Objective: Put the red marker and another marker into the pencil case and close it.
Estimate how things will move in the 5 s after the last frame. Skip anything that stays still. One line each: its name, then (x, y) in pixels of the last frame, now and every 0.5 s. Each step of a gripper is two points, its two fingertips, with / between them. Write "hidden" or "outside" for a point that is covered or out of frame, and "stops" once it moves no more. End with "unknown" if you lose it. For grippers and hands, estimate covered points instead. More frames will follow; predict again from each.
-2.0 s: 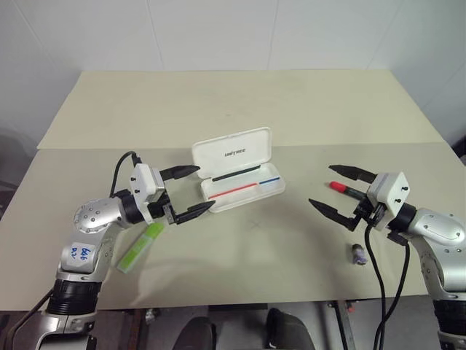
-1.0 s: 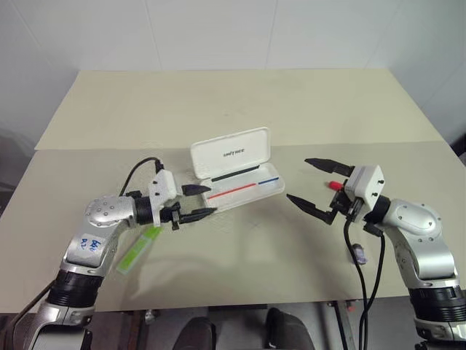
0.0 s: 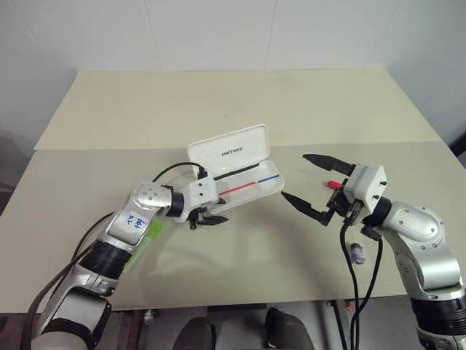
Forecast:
white pencil case: (236, 168) (245, 174) (256, 191) (259, 204) (260, 203) (258, 202) (258, 201) (258, 201) (253, 200) (248, 199) (246, 200)
red-capped marker: (357, 195) (357, 195) (357, 195) (357, 195) (357, 195) (357, 195) (357, 195) (357, 195) (350, 194) (343, 194) (340, 178)
green highlighter: (141, 247) (141, 247) (141, 247) hidden hidden hidden hidden (141, 247) (137, 249) (132, 250) (130, 253)
small purple eraser: (358, 254) (358, 254) (358, 254) (358, 254) (358, 254) (358, 254) (358, 254) (358, 254) (353, 250) (347, 246) (345, 245)
left gripper: (226, 202)/(229, 219) (227, 206)/(229, 212) (231, 223)/(233, 229) (233, 236)/(235, 243) (236, 234)/(236, 246) (236, 227)/(235, 250) (231, 219)/(230, 249) (226, 211)/(225, 248) (213, 197)/(214, 236) (203, 190)/(206, 229) (199, 186)/(202, 224)
right gripper: (302, 155)/(281, 191) (306, 144)/(283, 181) (308, 145)/(285, 182) (312, 159)/(293, 196) (318, 187)/(309, 227) (319, 201)/(317, 244) (329, 193)/(324, 229) (339, 184)/(332, 214) (340, 186)/(334, 208) (336, 187)/(331, 200) (335, 171)/(330, 179)

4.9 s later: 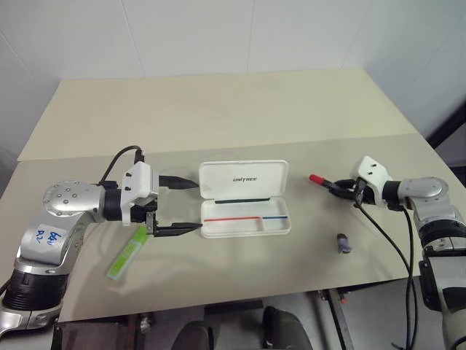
red-capped marker: (337, 189) (334, 153) (266, 196) (250, 208) (244, 207) stops
green highlighter: (130, 252) (131, 255) (132, 252) (131, 252) (129, 253) (130, 254) (130, 252) (136, 248) (136, 234) (187, 198) (219, 213)
left gripper: (199, 186)/(202, 225) (192, 187)/(196, 224) (166, 189)/(173, 224) (161, 195)/(169, 230) (163, 197)/(172, 231) (135, 205)/(157, 233) (119, 236)/(146, 254) (135, 238)/(150, 247) (135, 224)/(148, 230) (192, 187)/(198, 203) (224, 203)/(228, 218)
right gripper: (333, 183)/(328, 190) (328, 145)/(323, 154) (261, 188)/(259, 200) (247, 202)/(247, 213) (236, 191)/(239, 222) (255, 192)/(261, 234) (293, 201)/(303, 241) (293, 198)/(303, 241) (291, 201)/(302, 244) (304, 206)/(310, 245) (320, 210)/(321, 251)

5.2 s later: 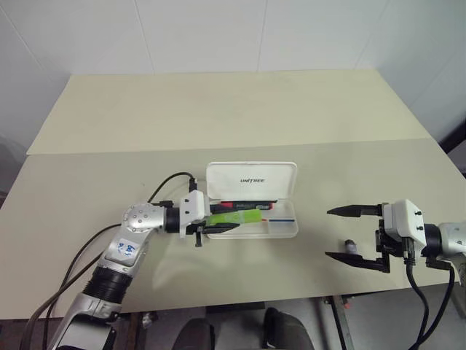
green highlighter: (232, 219) (241, 220) (242, 227) stops
small purple eraser: (350, 249) (350, 249) (350, 249) (350, 249) (350, 249) (350, 249) (351, 249) (350, 247) (329, 229) (295, 212) (284, 224)
left gripper: (237, 209)/(240, 225) (244, 211)/(247, 228) (245, 208)/(247, 238) (256, 199)/(257, 241) (244, 201)/(249, 243) (235, 203)/(242, 244) (236, 200)/(242, 241) (234, 196)/(240, 238) (230, 194)/(237, 235) (221, 194)/(229, 234) (212, 195)/(222, 234)
right gripper: (326, 212)/(325, 253) (330, 210)/(326, 250) (330, 209)/(324, 248) (340, 211)/(330, 245) (356, 225)/(336, 249) (368, 237)/(338, 250) (363, 239)/(330, 245) (357, 237)/(335, 240) (323, 219)/(317, 225) (284, 207)/(283, 216) (272, 212)/(273, 227)

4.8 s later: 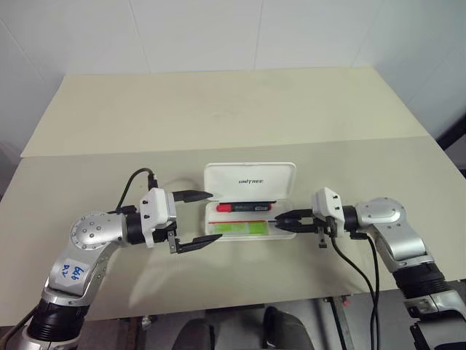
white pencil case: (249, 201) (249, 201) (249, 201) (249, 201) (249, 201) (249, 201) (250, 204) (252, 216) (250, 220) stops
left gripper: (213, 195)/(223, 235) (211, 195)/(221, 234) (208, 195)/(218, 234) (191, 197)/(196, 216) (179, 182)/(181, 188) (191, 172)/(193, 175) (212, 175)/(214, 178) (232, 189)/(234, 192) (238, 217)/(239, 220) (238, 212)/(239, 217) (203, 192)/(206, 201)
right gripper: (275, 217)/(275, 226) (267, 203)/(270, 230) (291, 198)/(291, 233) (322, 183)/(316, 218) (330, 176)/(321, 210) (330, 172)/(319, 207) (330, 173)/(317, 207) (335, 175)/(320, 208) (337, 174)/(320, 208) (326, 161)/(306, 196) (323, 167)/(305, 200)

